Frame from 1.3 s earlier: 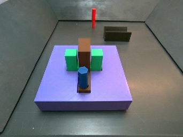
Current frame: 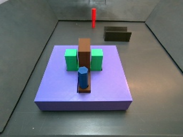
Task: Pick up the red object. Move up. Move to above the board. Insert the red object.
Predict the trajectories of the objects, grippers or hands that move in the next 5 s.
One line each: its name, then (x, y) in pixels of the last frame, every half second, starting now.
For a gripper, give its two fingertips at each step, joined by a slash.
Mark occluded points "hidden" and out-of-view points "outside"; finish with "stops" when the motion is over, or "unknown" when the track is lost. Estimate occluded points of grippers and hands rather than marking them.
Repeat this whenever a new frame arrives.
red cylindrical peg: (94, 18) (94, 18) (94, 18) (95, 18) (95, 18) (96, 18) (97, 10) hidden hidden hidden hidden
gripper: (105, 4)/(89, 3) (105, 9)/(89, 8) (103, 15)/(88, 14) (98, 15)/(91, 14) (98, 14)/(92, 14) (100, 14)/(93, 13) (101, 5)/(93, 5) outside outside outside outside

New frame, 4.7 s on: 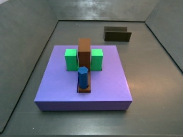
red cylindrical peg: hidden hidden (82, 2) (81, 13) (83, 28) (84, 33) (85, 35) (85, 38) (85, 42) (86, 42) (87, 42)
gripper: outside outside outside (88, 4)/(73, 3) (89, 24)/(77, 24) (90, 30)/(78, 29) (91, 31)/(79, 30) (90, 33)/(79, 33) (91, 39)/(80, 38) (92, 39)/(81, 38) (92, 41)/(82, 40)

